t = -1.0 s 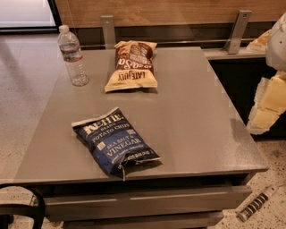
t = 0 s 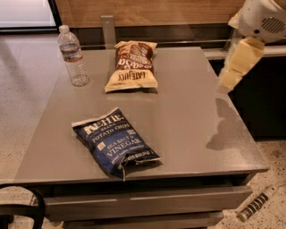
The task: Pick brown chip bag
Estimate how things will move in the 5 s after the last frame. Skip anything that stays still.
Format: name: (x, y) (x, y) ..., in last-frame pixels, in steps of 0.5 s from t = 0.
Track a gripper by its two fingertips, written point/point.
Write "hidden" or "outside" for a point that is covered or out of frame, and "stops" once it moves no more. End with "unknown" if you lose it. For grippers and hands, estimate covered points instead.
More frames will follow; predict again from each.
robot gripper: (221, 90)/(229, 24) (192, 65)/(215, 8) (160, 53)/(195, 5) (150, 53)/(184, 9) (139, 53)/(173, 13) (128, 55)/(162, 19) (117, 59)/(150, 28) (109, 64)/(142, 36) (105, 70)/(137, 44) (109, 72)/(134, 49) (113, 73)/(132, 55)

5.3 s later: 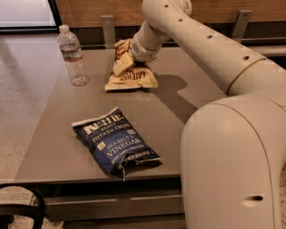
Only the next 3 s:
brown chip bag: (132, 66) (132, 65) (132, 65) (132, 65) (132, 65) (137, 58) (143, 51)
robot gripper: (115, 74)/(130, 58) (116, 74)/(127, 61) (116, 74)/(126, 63) (116, 74)/(126, 63) (116, 74)/(126, 63) (124, 66)/(133, 55) (131, 59)/(140, 48)

